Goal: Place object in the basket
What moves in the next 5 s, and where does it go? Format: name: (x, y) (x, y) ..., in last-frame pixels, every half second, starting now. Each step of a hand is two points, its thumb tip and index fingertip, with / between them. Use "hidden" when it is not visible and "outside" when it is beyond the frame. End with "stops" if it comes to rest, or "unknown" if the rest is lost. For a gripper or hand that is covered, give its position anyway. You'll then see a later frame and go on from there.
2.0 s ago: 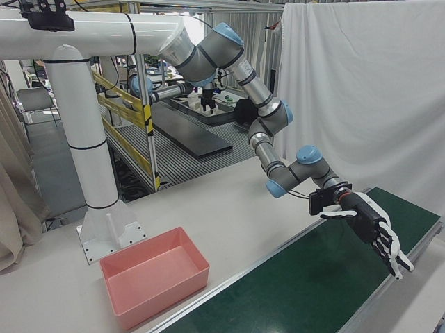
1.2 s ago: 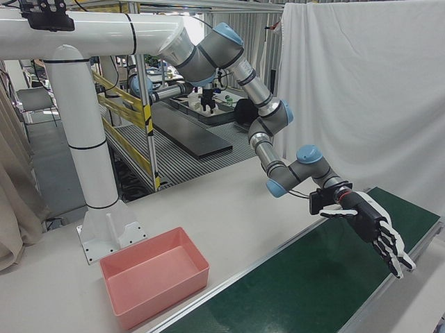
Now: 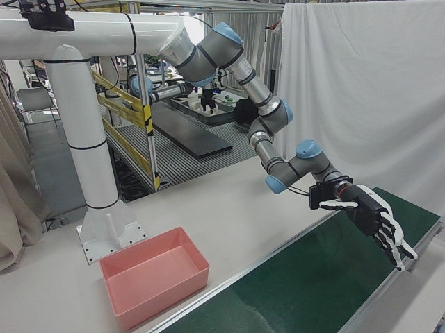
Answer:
five-fingered robot hand: (321, 205)/(416, 258) (321, 205)/(417, 258) (321, 205)/(418, 257) (321, 204)/(418, 257) (321, 204)/(418, 256) (321, 204)/(417, 256) (320, 204)/(417, 257) (319, 204)/(417, 258) (318, 207)/(414, 261) (317, 211)/(409, 265) (310, 214)/(401, 270)

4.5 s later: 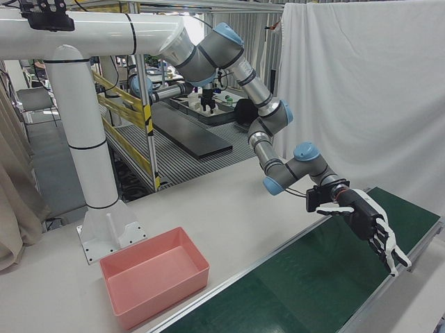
clear plastic bottle with red cap: hidden hidden hidden hidden hidden (168, 331) (182, 328) (199, 325) (216, 321) (229, 316) (242, 310)
five-fingered robot hand: (317, 211)/(410, 265) (310, 214)/(401, 270) (304, 217)/(393, 275) (297, 221)/(387, 282) (290, 225)/(384, 289) (284, 229)/(382, 297) (277, 236)/(373, 308) (271, 244)/(362, 320) (264, 252)/(351, 332) (252, 258)/(330, 332) (246, 260)/(323, 332)

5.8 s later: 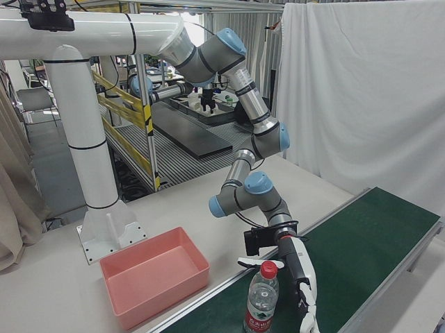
clear plastic bottle with red cap: (262, 301) (270, 296) (272, 288) (261, 270) (214, 250) (170, 233) (155, 222) (164, 244) (174, 263) (173, 257) (173, 257)
five-fingered robot hand: (238, 262)/(314, 332) (238, 272)/(295, 322) (236, 278)/(275, 307) (228, 271)/(255, 281) (196, 252)/(206, 263) (163, 234)/(161, 249) (150, 226)/(146, 239) (150, 190)/(145, 221) (151, 162)/(147, 209) (146, 167)/(147, 218) (145, 169)/(146, 221)

